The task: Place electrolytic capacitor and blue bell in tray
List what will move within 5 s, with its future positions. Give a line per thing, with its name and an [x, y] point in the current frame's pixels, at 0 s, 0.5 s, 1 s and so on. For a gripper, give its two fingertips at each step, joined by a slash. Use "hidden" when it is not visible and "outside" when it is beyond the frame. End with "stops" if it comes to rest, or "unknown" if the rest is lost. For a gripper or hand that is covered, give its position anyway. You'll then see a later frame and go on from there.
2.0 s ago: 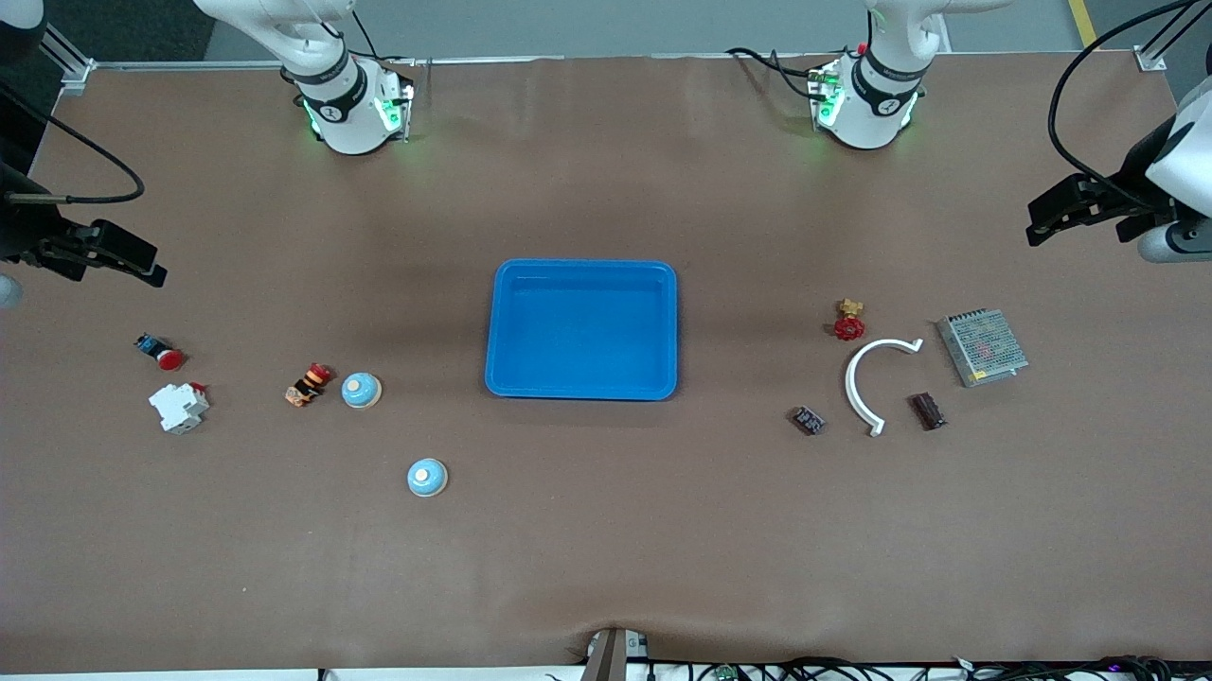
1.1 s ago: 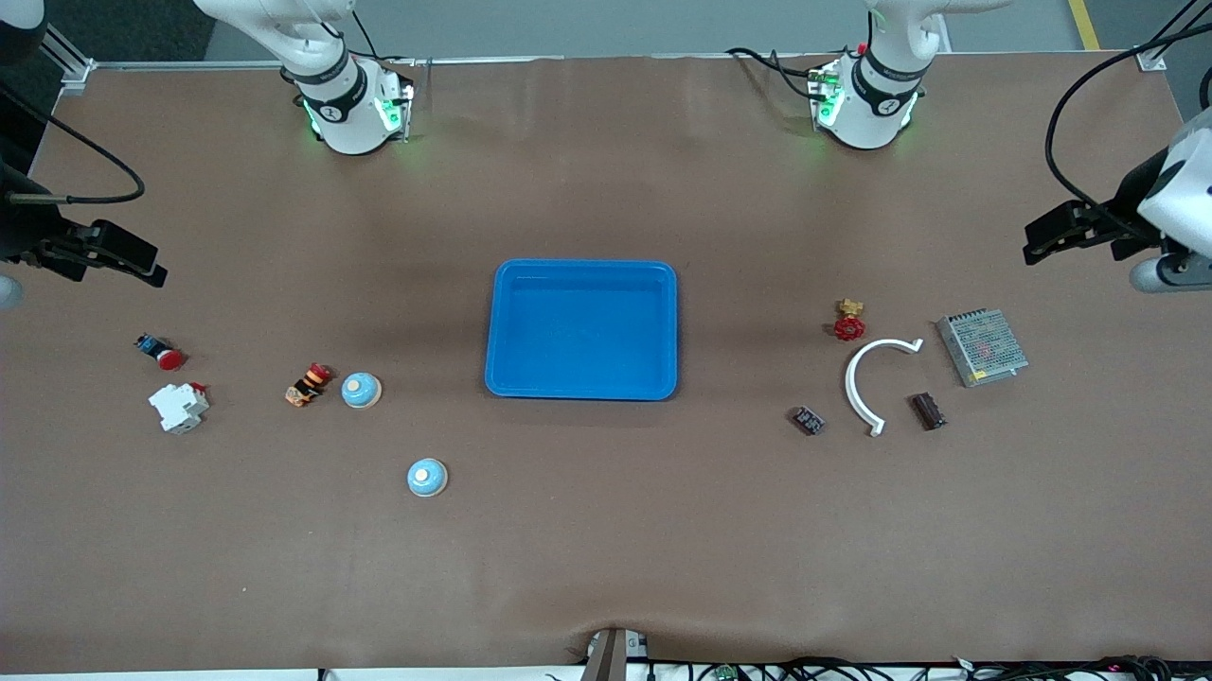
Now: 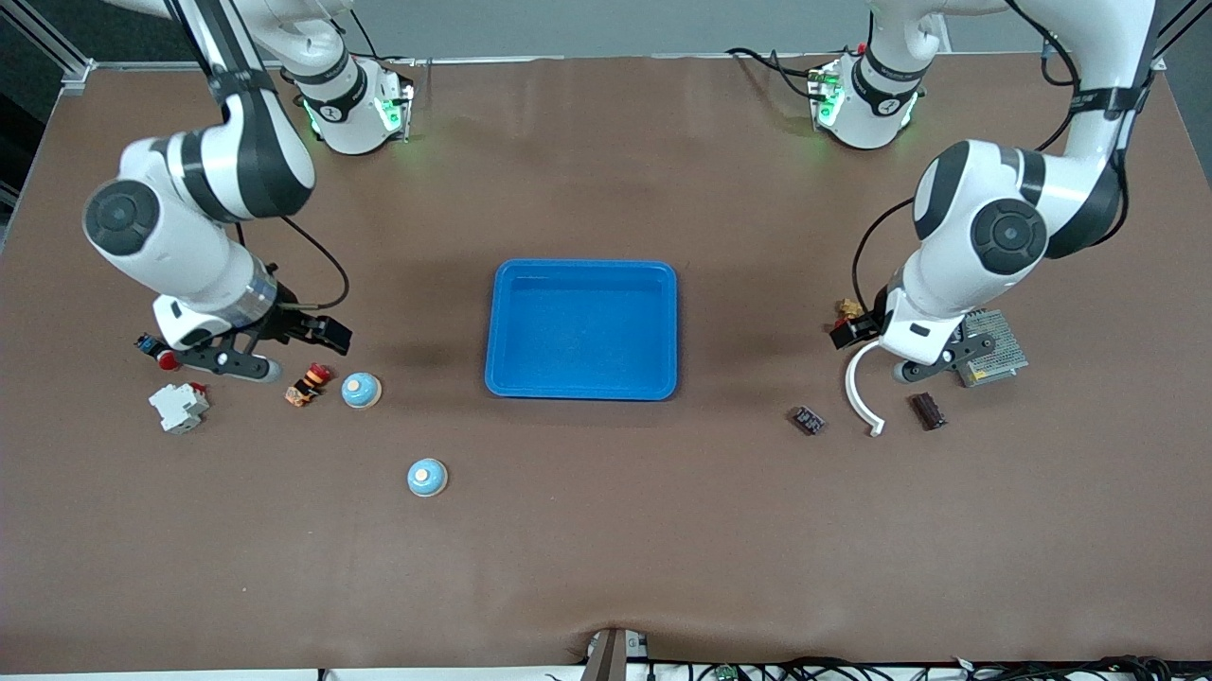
light blue bell: [360, 390] [360, 390] [360, 390] [360, 390] [360, 390] [360, 390] [368, 385] [417, 360] [482, 340] [509, 344] [516, 354]
black electrolytic capacitor: [807, 420] [807, 420] [806, 420] [778, 407] [750, 395] [735, 388] hidden hidden hidden [636, 295] [636, 295]
robot's left gripper: [843, 343]/[895, 323] [812, 394]/[847, 364] [803, 425]/[829, 398] [801, 428]/[814, 413] [781, 421]/[792, 409] [686, 365]/[697, 351] [640, 317]/[648, 302] [631, 305]/[640, 288] [631, 339]/[652, 297] [716, 391]/[743, 345] [823, 414]/[854, 368]
robot's right gripper: [289, 339]/[344, 349] [313, 375]/[362, 385] [327, 390]/[372, 402] [333, 387]/[377, 398] [335, 388]/[379, 400] [345, 391]/[376, 399] [348, 383]/[379, 391] [411, 353]/[443, 366] [472, 332]/[503, 347] [498, 336]/[527, 351] [502, 347]/[530, 362]

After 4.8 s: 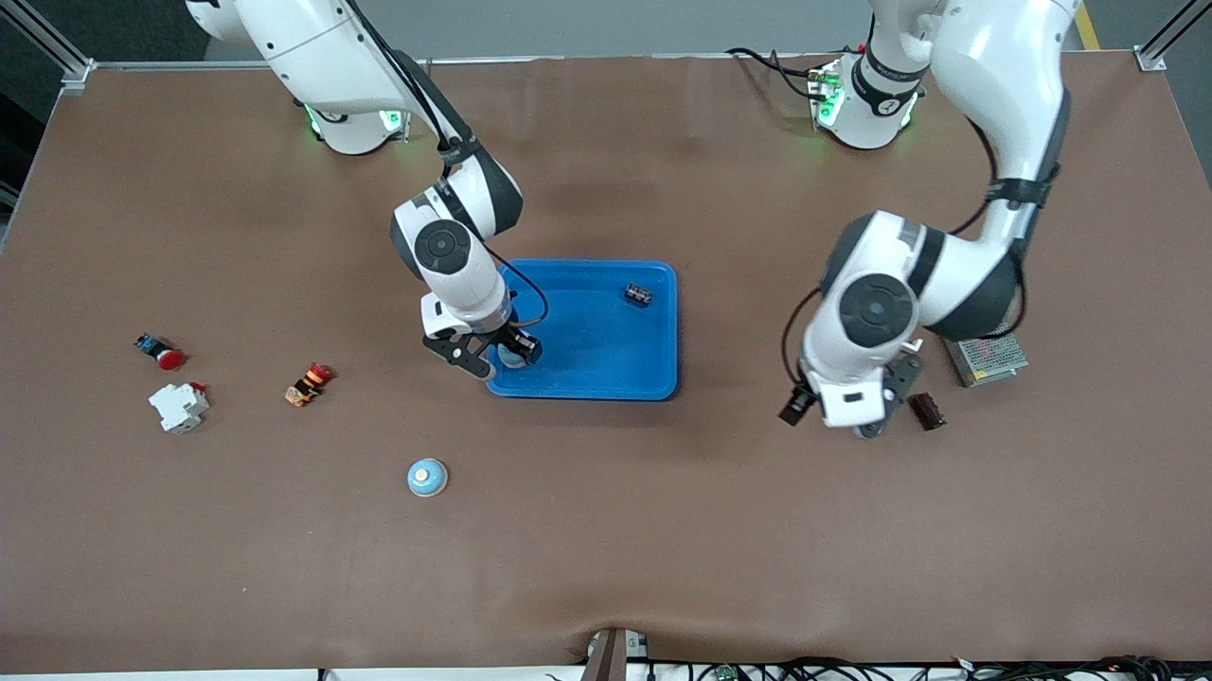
dark brown electrolytic capacitor: [928, 411] hidden [928, 411] [928, 411] [928, 411] [926, 411] [916, 411] [893, 407] [812, 384] [723, 360] [653, 348]
robot's left gripper: [793, 409]/[824, 363] [872, 416]/[904, 372] [934, 414]/[969, 374] [957, 421]/[993, 385] [942, 437]/[976, 403] [924, 419]/[948, 397] [919, 418]/[932, 406] [891, 413]/[903, 399] [807, 388]/[819, 373] [721, 363]/[732, 348] [653, 352]/[663, 336]
robot's right gripper: [501, 344]/[529, 359] [506, 349]/[534, 365] [509, 351]/[536, 369] [498, 344]/[537, 371] [448, 378]/[492, 401] [422, 418]/[469, 436] [408, 457]/[454, 473] [398, 473]/[445, 488] [397, 473]/[445, 487] [397, 475]/[443, 487] [407, 479]/[439, 487]

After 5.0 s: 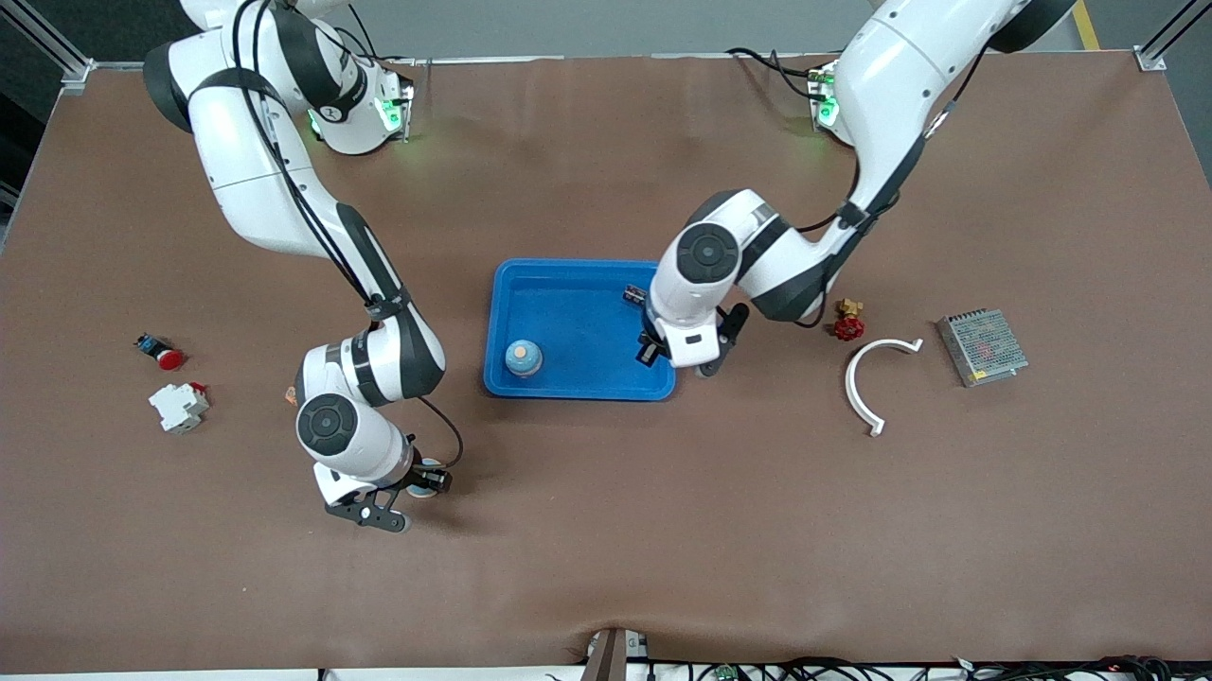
light blue bell: [428, 477] [405, 452] [435, 412] [464, 372] [493, 332] [504, 318] [517, 307] [523, 303] stops
dark brown electrolytic capacitor: [650, 348] [621, 359] stops
robot's left gripper: [650, 352]/[660, 336] [622, 362]/[630, 347] [616, 377]/[633, 346] [655, 412]/[687, 373] [739, 435]/[784, 399] [888, 415]/[953, 389] [991, 356]/[1070, 342] [1059, 282]/[1145, 271] [1067, 235]/[1153, 226] [1056, 235]/[1141, 227] [1045, 234]/[1130, 228]
robot's right gripper: [407, 479]/[439, 487] [386, 455]/[420, 465] [388, 406]/[423, 416] [452, 347]/[484, 359] [481, 326]/[511, 339] [490, 313]/[520, 326] [505, 302]/[533, 315] [512, 294]/[540, 306] stops

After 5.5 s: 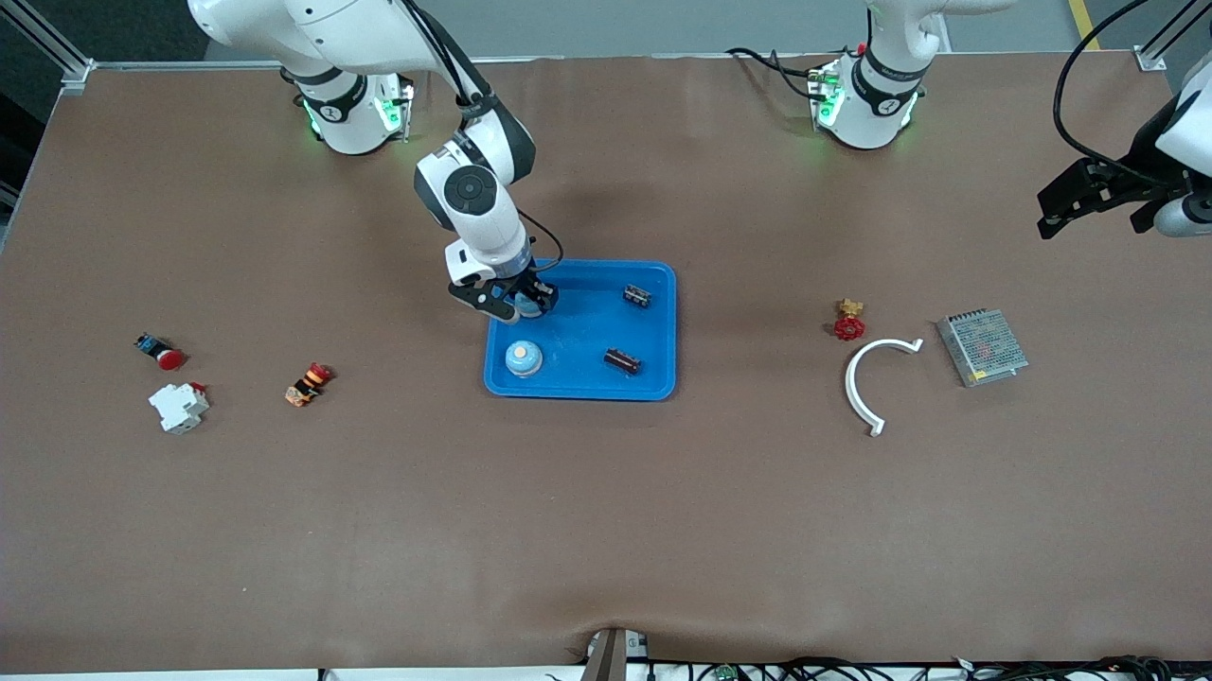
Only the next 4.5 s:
robot's right gripper: [517, 296]/[544, 308] [515, 295]/[549, 311] [510, 283]/[553, 303] [422, 332]/[473, 345] [313, 374]/[366, 379] [230, 397]/[287, 398] [145, 382]/[211, 385] [55, 312]/[132, 316] [59, 257]/[136, 263] [93, 245]/[168, 248]

